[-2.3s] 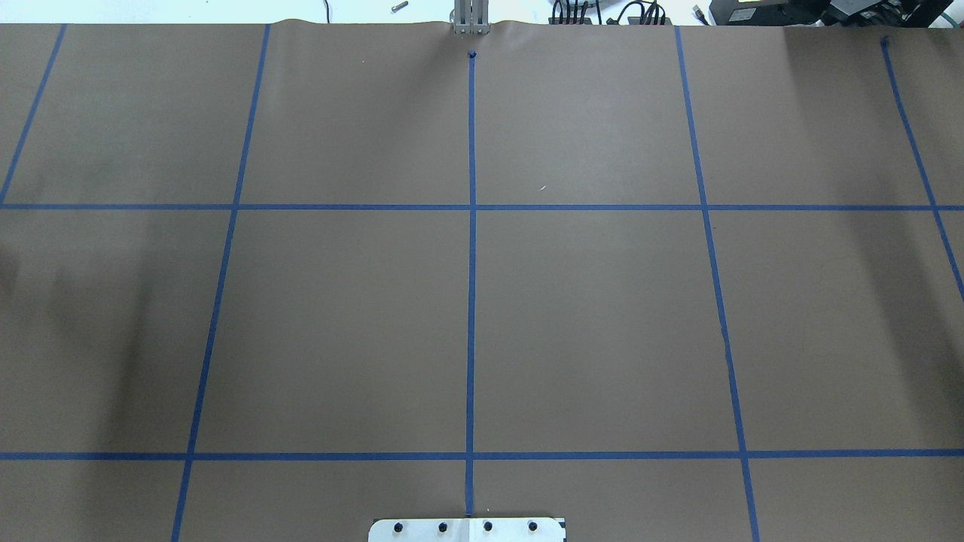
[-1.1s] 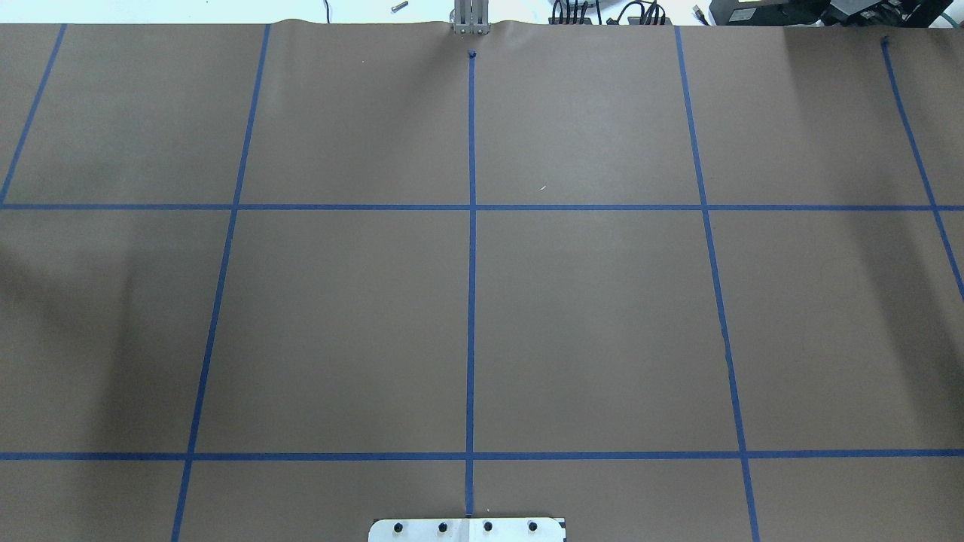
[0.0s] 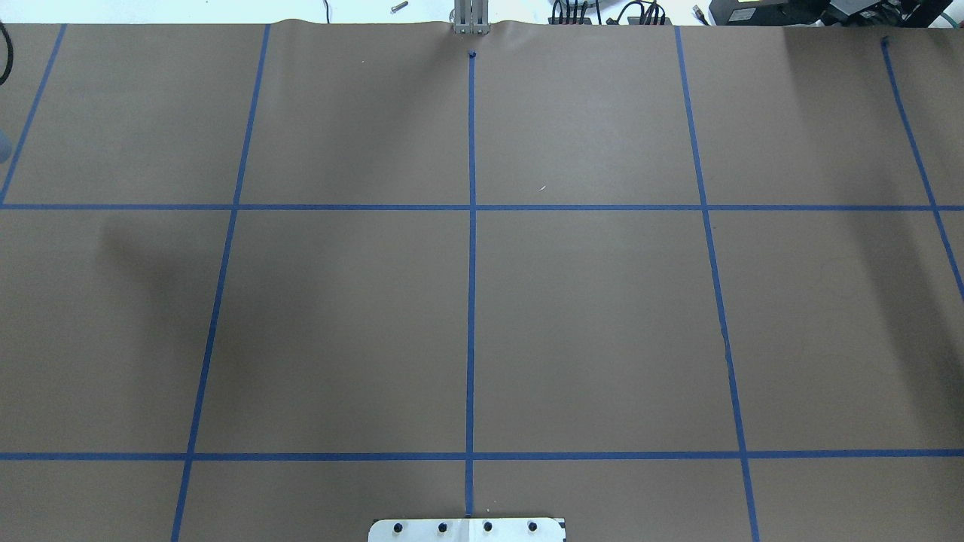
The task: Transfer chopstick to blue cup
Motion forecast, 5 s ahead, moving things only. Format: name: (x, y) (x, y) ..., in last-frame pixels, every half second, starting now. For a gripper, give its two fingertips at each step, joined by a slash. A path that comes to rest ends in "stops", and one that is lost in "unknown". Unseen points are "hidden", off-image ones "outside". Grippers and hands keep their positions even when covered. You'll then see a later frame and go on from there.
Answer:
blue cup: (2, 146) (191, 161) (375, 190) (426, 205) (447, 215) (467, 226) stops
robot's left gripper: outside (209, 141)/(212, 141) (402, 180)/(405, 179) (469, 197)/(472, 197) (480, 214)/(484, 213) (469, 217)/(507, 208) (434, 179)/(496, 162) (381, 170)/(442, 155) (374, 168)/(436, 153) (369, 170)/(430, 156) (362, 174)/(423, 160)

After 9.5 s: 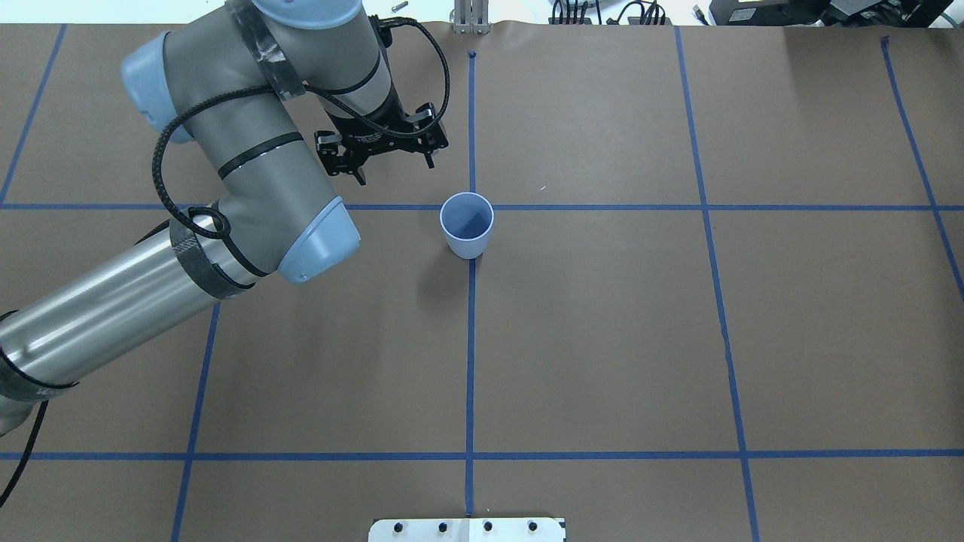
pink chopstick: hidden hidden hidden hidden (670, 64) (550, 100) (521, 138) (499, 171) (485, 190) stops
robot's left gripper: (366, 177)/(427, 162) (357, 183)/(418, 169) (334, 175)/(394, 161) (220, 115)/(284, 107) (129, 92)/(195, 89) (123, 92)/(189, 90) (122, 94)/(188, 91) (122, 95)/(187, 92) (122, 95)/(187, 92) (122, 95)/(188, 92) (103, 83)/(170, 81)
robot's right gripper: outside outside outside outside outside (564, 38)/(571, 41) (524, 93)/(530, 95) (517, 114)/(523, 115) (500, 137)/(506, 139) (478, 136)/(511, 142) (486, 98)/(553, 113)

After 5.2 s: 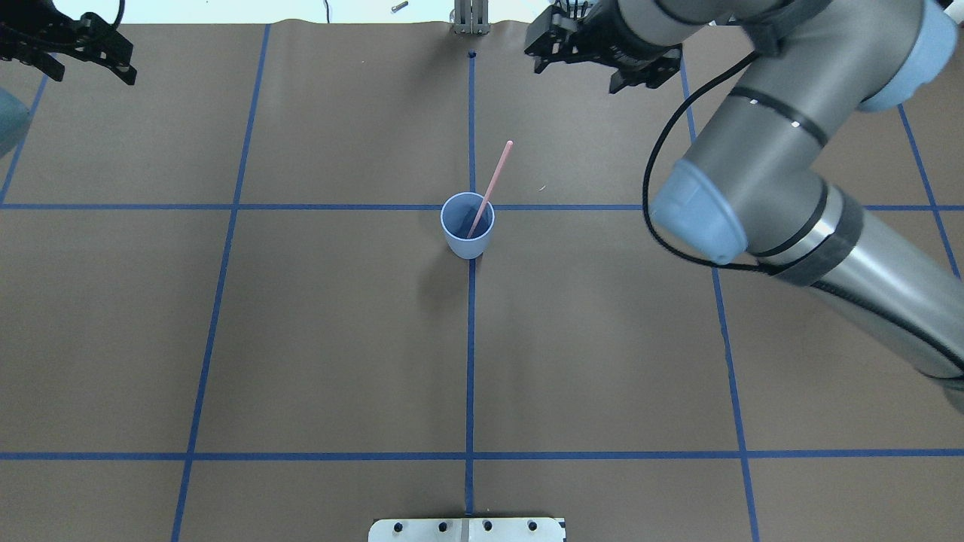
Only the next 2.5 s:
robot's left gripper: (62, 75)/(129, 79) outside/(0, 75) outside outside outside outside
robot's right gripper: (542, 65)/(610, 83) (794, 45)/(861, 50) outside outside outside outside

